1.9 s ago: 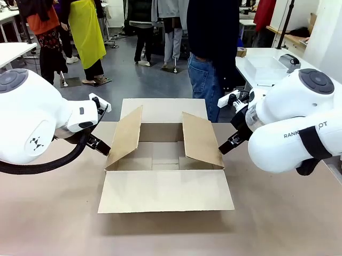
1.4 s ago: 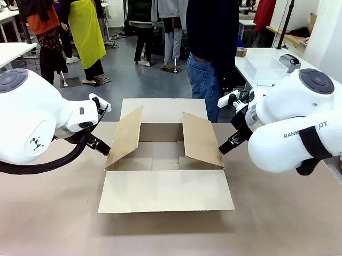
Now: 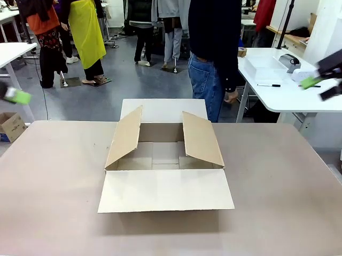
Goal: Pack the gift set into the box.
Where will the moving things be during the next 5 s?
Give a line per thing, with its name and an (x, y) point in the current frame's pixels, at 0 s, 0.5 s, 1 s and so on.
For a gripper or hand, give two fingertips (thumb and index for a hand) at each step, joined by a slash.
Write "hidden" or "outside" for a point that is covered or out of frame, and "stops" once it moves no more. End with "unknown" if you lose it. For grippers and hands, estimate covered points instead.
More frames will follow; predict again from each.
white digital clock: (305, 75) (305, 75) (305, 75) (305, 75) hidden hidden hidden hidden hidden hidden (257, 64)
hand on the left: (235, 100)/(230, 103) (234, 101)/(228, 105) (229, 104)/(222, 107) (230, 105)/(223, 108) (235, 103)/(230, 106) (232, 105)/(226, 108) (230, 105)/(224, 107) (229, 106)/(223, 109) (228, 108)/(222, 111) (231, 106)/(225, 109) (231, 105)/(225, 107)
hand on the right: outside (251, 51)/(256, 50) (293, 62)/(298, 60) (290, 59)/(296, 56) (276, 46)/(283, 46) (271, 57)/(278, 57) (276, 56)/(282, 56) outside outside outside (257, 55)/(267, 55)
robot's left gripper: (31, 100)/(20, 96) outside outside outside (62, 134)/(61, 143) (101, 135)/(86, 139) (147, 134)/(119, 135) (146, 128)/(116, 129) (147, 128)/(117, 127) (150, 135)/(123, 133) (142, 131)/(114, 127)
robot's right gripper: (315, 99)/(297, 89) outside outside (313, 121)/(305, 98) (225, 136)/(200, 137) (229, 140)/(203, 139) stops

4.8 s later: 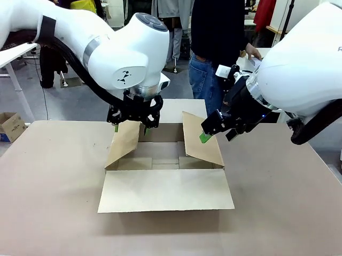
hand on the left: (233, 105)/(227, 107) (229, 105)/(222, 107) (224, 106)/(218, 109) (227, 107)/(221, 111) (234, 107)/(228, 111) (233, 105)/(227, 108) (228, 105)/(222, 107) (224, 105)/(218, 108) (227, 105)/(221, 108) (239, 83)/(236, 86) (254, 46)/(258, 49)
hand on the right: (250, 59)/(260, 60) (269, 50)/(278, 49) outside outside (262, 58)/(270, 56) (260, 66)/(267, 65) (261, 69)/(267, 69) (262, 68)/(268, 68) (261, 65)/(267, 65) (255, 59)/(261, 59) (246, 50)/(253, 50)
robot's left gripper: (146, 133)/(119, 130) (135, 125)/(107, 120) (120, 117)/(90, 113) (105, 109)/(75, 105) (88, 109)/(59, 104) (84, 128)/(60, 127) (99, 127)/(78, 130) (149, 132)/(123, 131) (143, 127)/(115, 120) (143, 130)/(116, 124) (133, 128)/(106, 122)

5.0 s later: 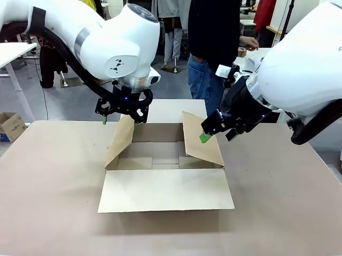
white plastic basket: (266, 68) (266, 68) (266, 68) (264, 58) (263, 47) hidden hidden (247, 60) (247, 60) hidden (234, 69)
gray CAMPUS pencil case: hidden hidden hidden hidden (265, 42) hidden hidden (247, 57) (248, 57) hidden (238, 68)
white digital clock: (257, 65) hidden hidden hidden (255, 41) hidden hidden hidden hidden hidden (238, 63)
hand on the left: (254, 46)/(258, 49) (265, 59)/(269, 63) outside outside (263, 41)/(271, 47) outside outside outside outside (207, 57)/(210, 67) (202, 57)/(204, 66)
hand on the right: (246, 50)/(253, 50) (248, 51)/(255, 50) outside outside (253, 32)/(247, 37) outside outside (239, 45)/(253, 50) (240, 45)/(256, 50) outside (243, 53)/(258, 61)
robot's left gripper: (133, 128)/(106, 122) (114, 122)/(84, 116) (87, 121)/(57, 118) (92, 141)/(65, 143) stops
robot's right gripper: (228, 139)/(203, 139) (228, 139)/(202, 139) (228, 139)/(202, 139) (228, 139)/(202, 139) (228, 139)/(202, 139) (204, 133)/(175, 141) (209, 133)/(181, 145) (208, 135)/(183, 145) (216, 126)/(190, 134) (256, 121)/(227, 125) (282, 140)/(253, 137)

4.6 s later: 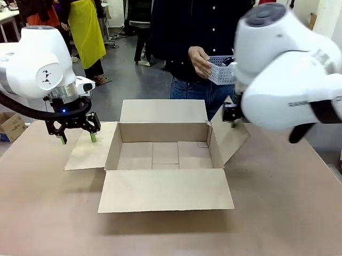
white plastic basket: (236, 70) (234, 69) (216, 70) (193, 90) (170, 110) (165, 134) (165, 151) stops
gray CAMPUS pencil case: (239, 68) (237, 68) (220, 69) (198, 91) (176, 112) (171, 142) (170, 162) stops
white digital clock: hidden (238, 63) (227, 64) (207, 82) (188, 100) (183, 125) (181, 142) stops
white marker with black cap: hidden hidden hidden hidden (133, 114) (133, 137) (133, 156) stops
hand on the left: (208, 58)/(212, 67) (200, 57)/(201, 66) (186, 53)/(179, 62) (160, 72)/(152, 79) (134, 90)/(126, 96) (128, 118)/(119, 126) (138, 123)/(129, 132) (153, 102)/(144, 111) outside outside outside
hand on the right: outside (243, 53)/(258, 61) (247, 62)/(253, 66) (229, 80)/(235, 85) (210, 98)/(216, 104) (204, 120)/(211, 128) (199, 115)/(205, 129) (199, 98)/(204, 113) (210, 117)/(215, 123) stops
robot's left gripper: (93, 140)/(66, 142) (93, 140)/(66, 142) (93, 140)/(66, 142) (93, 140)/(66, 142) (93, 140)/(66, 142) (93, 140)/(66, 142) (93, 140)/(66, 142) (93, 140)/(66, 142) (74, 123)/(54, 131) (26, 138)/(23, 157) (25, 126)/(19, 143)
robot's right gripper: (265, 123)/(235, 125) (282, 141)/(253, 138) (281, 134)/(252, 132) (281, 134)/(252, 132) (281, 134)/(252, 132) (281, 134)/(252, 132) (281, 134)/(252, 132) (281, 134)/(252, 132) (298, 123)/(276, 109) (338, 131)/(325, 107) (331, 125)/(316, 103)

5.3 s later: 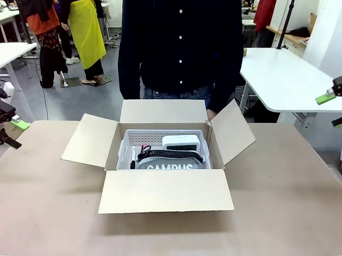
brown cardboard box: (164, 156) (165, 156) (165, 155) (166, 157) (165, 159) (168, 159) (169, 162) (163, 162) stops
hand on the left: outside (91, 106)/(106, 117) (104, 113)/(119, 127) (98, 140)/(112, 161) (101, 159)/(106, 183) (133, 143)/(119, 161) (142, 126)/(121, 137) (149, 123)/(130, 129) stops
hand on the right: (209, 118)/(214, 124) (219, 101)/(209, 116) (214, 103)/(204, 120) (205, 118)/(209, 128) (194, 126)/(207, 129) (185, 131)/(198, 133) (189, 136)/(205, 144) (188, 130)/(203, 145) (188, 125)/(202, 141) stops
robot's left gripper: (26, 130)/(19, 147) (26, 130)/(19, 147) (26, 130)/(19, 147) (26, 130)/(19, 147) (26, 130)/(19, 147) (26, 130)/(19, 147) (26, 130)/(19, 147) (26, 130)/(19, 147) (69, 129)/(66, 134) (85, 134)/(82, 134) (133, 126)/(133, 117)
robot's right gripper: (333, 125)/(317, 103) (333, 125)/(317, 103) (333, 125)/(317, 103) (333, 125)/(317, 103) (333, 125)/(317, 103) (333, 125)/(317, 103) (333, 125)/(317, 103) (333, 125)/(317, 103) (272, 116)/(256, 106) (233, 123)/(219, 124) (190, 107)/(183, 120)

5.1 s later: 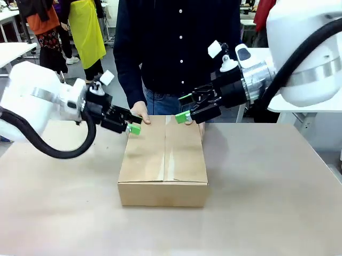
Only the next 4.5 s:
hand on the left: (150, 123)/(130, 129) (150, 123)/(130, 129) (150, 123)/(130, 129) (150, 123)/(130, 129) (149, 123)/(130, 129) (149, 121)/(132, 126) (160, 113)/(152, 117) (197, 114)/(192, 119) (215, 102)/(209, 105) (225, 90)/(219, 93)
hand on the right: (188, 123)/(201, 139) (188, 123)/(201, 138) (188, 123)/(201, 138) (188, 124)/(201, 138) (188, 124)/(201, 138) (188, 121)/(200, 134) (195, 105)/(200, 113) (223, 80)/(229, 83) (238, 51)/(244, 51) (238, 45)/(243, 45)
robot's left gripper: (139, 130)/(141, 120) (138, 138)/(144, 126) (139, 148)/(146, 133) (139, 155)/(145, 137) stops
robot's right gripper: (182, 104)/(177, 118) (178, 113)/(179, 128) (182, 135)/(185, 149) (177, 136)/(180, 149) (179, 141)/(182, 155) stops

